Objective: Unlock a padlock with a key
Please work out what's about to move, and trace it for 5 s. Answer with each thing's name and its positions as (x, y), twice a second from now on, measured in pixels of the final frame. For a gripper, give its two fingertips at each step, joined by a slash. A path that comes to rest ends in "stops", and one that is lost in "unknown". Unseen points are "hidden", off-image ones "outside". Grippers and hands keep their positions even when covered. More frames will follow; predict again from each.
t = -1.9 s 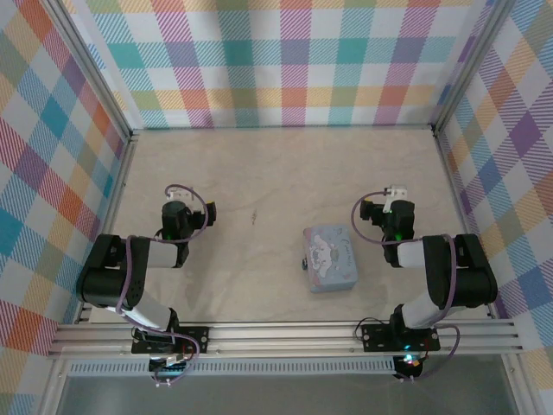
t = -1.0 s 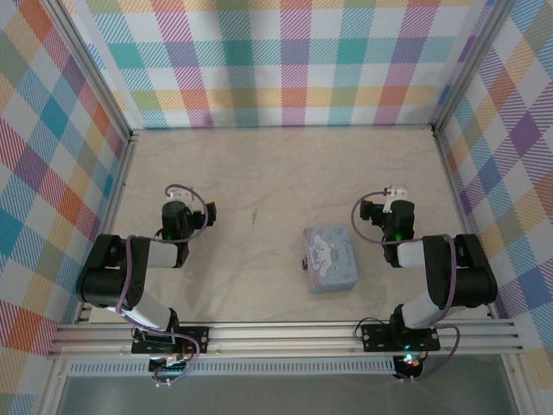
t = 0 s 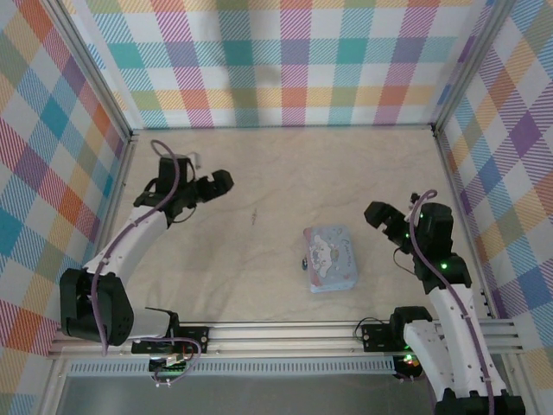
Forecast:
light blue tin box: (330, 258) (330, 258) (330, 258) (329, 256) (321, 247) (305, 238) (296, 230) (296, 225) (296, 219) stops
small blue padlock: (304, 264) (304, 264) (304, 264) (304, 262) (301, 258) (296, 258) (296, 254) (296, 248) (296, 242) stops
robot's left gripper: (204, 189)/(229, 181) (265, 205)/(287, 205) (302, 212)/(320, 216) (305, 218)/(322, 222) (303, 221)/(316, 225) (275, 230)/(287, 231) (266, 230)/(278, 231) (268, 216)/(281, 216) (257, 206)/(275, 205) (236, 204)/(251, 202) (245, 205)/(257, 204)
robot's right gripper: (373, 204)/(394, 218) (365, 257)/(378, 270) (356, 274)/(367, 287) (339, 276)/(352, 288) (338, 250)/(351, 262) (328, 227)/(339, 234) (316, 210)/(326, 215) (315, 198)/(328, 203) (318, 188)/(337, 194) (320, 195)/(335, 197) (315, 229)/(329, 229)

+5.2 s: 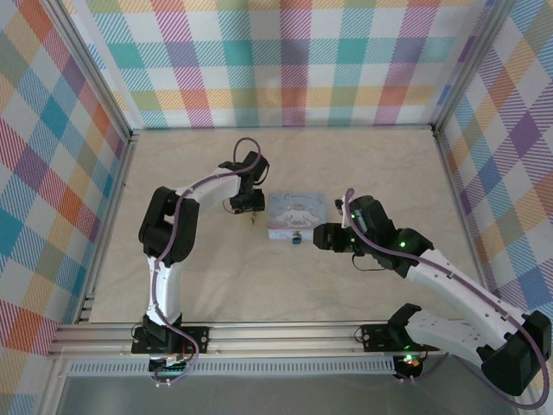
small silver keys on a ring: (254, 216) (252, 219) (253, 220) (264, 230) stops
robot's left gripper: (245, 208)/(256, 208) (247, 211)/(253, 212) (249, 213)/(249, 213) (245, 205)/(253, 206) (252, 230)/(263, 230) (254, 234)/(265, 233) (253, 233)/(263, 232) (258, 225)/(264, 224) (260, 224)/(261, 224) (255, 215)/(260, 215) (252, 231)/(263, 231)
robot's right gripper: (316, 230)/(331, 230) (319, 234)/(334, 234) (321, 239)/(336, 240) (322, 242)/(337, 244) (321, 241)/(337, 243) (323, 243)/(338, 244) (325, 248)/(341, 250) stops

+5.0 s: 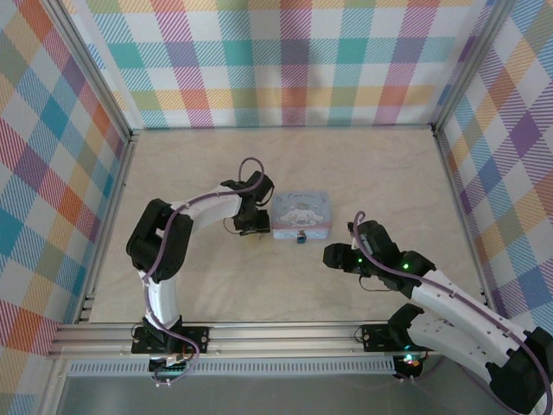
small silver keys on a ring: (263, 232) hidden hidden hidden (291, 218) (296, 220) (296, 222) (296, 222) (298, 217) (313, 192) (314, 176)
robot's left gripper: (252, 230)/(263, 230) (256, 231)/(263, 231) (260, 227)/(261, 227) (262, 212)/(262, 212) (290, 214)/(290, 214) (293, 218)/(293, 218) (294, 220)/(294, 220) (294, 220)/(294, 220) (290, 213)/(294, 215) (266, 197)/(278, 189) (278, 178)/(286, 160)
robot's right gripper: (327, 250)/(343, 252) (328, 252)/(344, 254) (329, 253)/(344, 256) (325, 250)/(339, 251) (312, 218)/(320, 217) (304, 215)/(311, 213) (299, 212)/(304, 210) (297, 211)/(299, 211) (302, 210)/(302, 210) (323, 188)/(324, 188) (322, 164)/(323, 163)

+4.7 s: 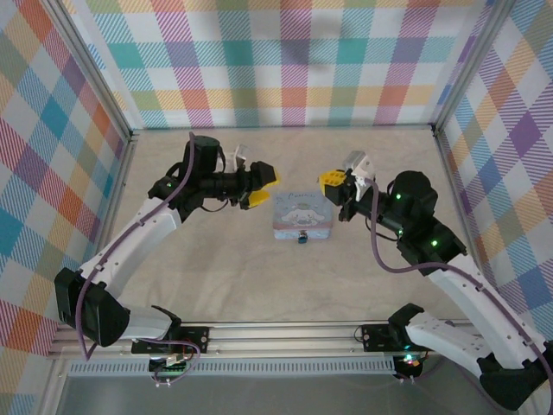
small silver keys on a ring: (319, 182) (311, 173) (304, 176) hidden (309, 177) (286, 180) (269, 190) (262, 196) (275, 197) (288, 198) (289, 195)
robot's left gripper: (268, 192)/(280, 180) (290, 174)/(296, 155) (310, 176)/(314, 162) (313, 174)/(315, 169) (314, 171)/(314, 171) (290, 170)/(290, 170) (265, 180)/(266, 180) (259, 176)/(259, 176) (272, 177)/(272, 177) (289, 179)/(289, 179) (292, 180)/(292, 180)
robot's right gripper: (324, 173)/(325, 172) (318, 166)/(318, 165) (308, 172)/(308, 171) (310, 174)/(311, 173) (312, 178)/(312, 177) (312, 194)/(334, 170) (298, 205)/(322, 193) (309, 191)/(323, 193) (304, 194)/(309, 195) (298, 188)/(301, 187) (291, 187)/(293, 186)

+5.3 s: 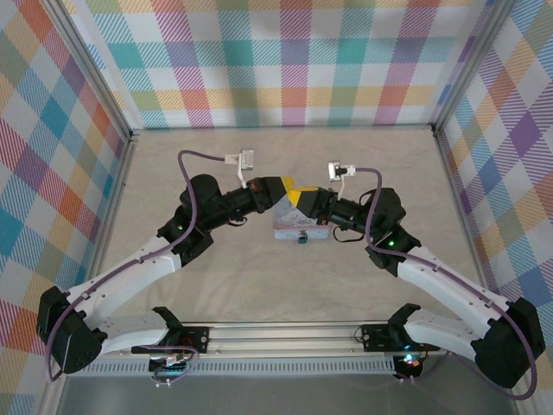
small silver keys on a ring: (289, 194) (289, 194) (289, 194) (288, 194) (288, 193) (289, 194) (291, 197) stops
robot's left gripper: (291, 179)/(291, 179) (290, 177)/(290, 177) (289, 177)/(290, 177) (290, 177)/(290, 177) (290, 177)/(290, 177) (290, 177)/(290, 177) (286, 182)/(292, 182) (292, 188)/(296, 188) (296, 192)/(297, 193) (295, 188)/(295, 188) (294, 188)/(294, 188)
robot's right gripper: (291, 187)/(292, 186) (292, 189)/(293, 187) (291, 188)/(291, 188) (293, 188)/(296, 185) (288, 187)/(290, 186) (294, 186)/(294, 186) (296, 193)/(296, 193) (300, 198)/(300, 198) (300, 198)/(300, 197) (303, 196)/(308, 192) (295, 194)/(299, 191)

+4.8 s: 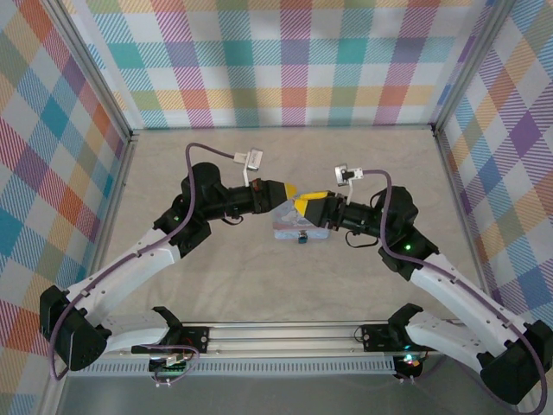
small silver keys on a ring: (293, 200) (292, 198) (293, 198) (293, 198) (292, 198) (291, 197) (291, 197) (295, 199) (323, 207) hidden hidden
robot's left gripper: (294, 187)/(294, 187) (293, 186)/(294, 186) (293, 185)/(293, 185) (293, 185)/(293, 185) (292, 185)/(293, 185) (292, 185)/(292, 185) (292, 185)/(292, 185) (287, 187)/(293, 186) (256, 215)/(272, 212) (251, 227)/(275, 222) (262, 213)/(285, 207)
robot's right gripper: (298, 196)/(302, 192) (294, 193)/(297, 191) (297, 194)/(299, 193) (298, 193)/(299, 192) (296, 195)/(299, 193) (295, 194)/(297, 193) (297, 192)/(297, 192) (299, 193)/(299, 193) (336, 198)/(336, 197) (354, 207)/(354, 207) (349, 208)/(349, 208)

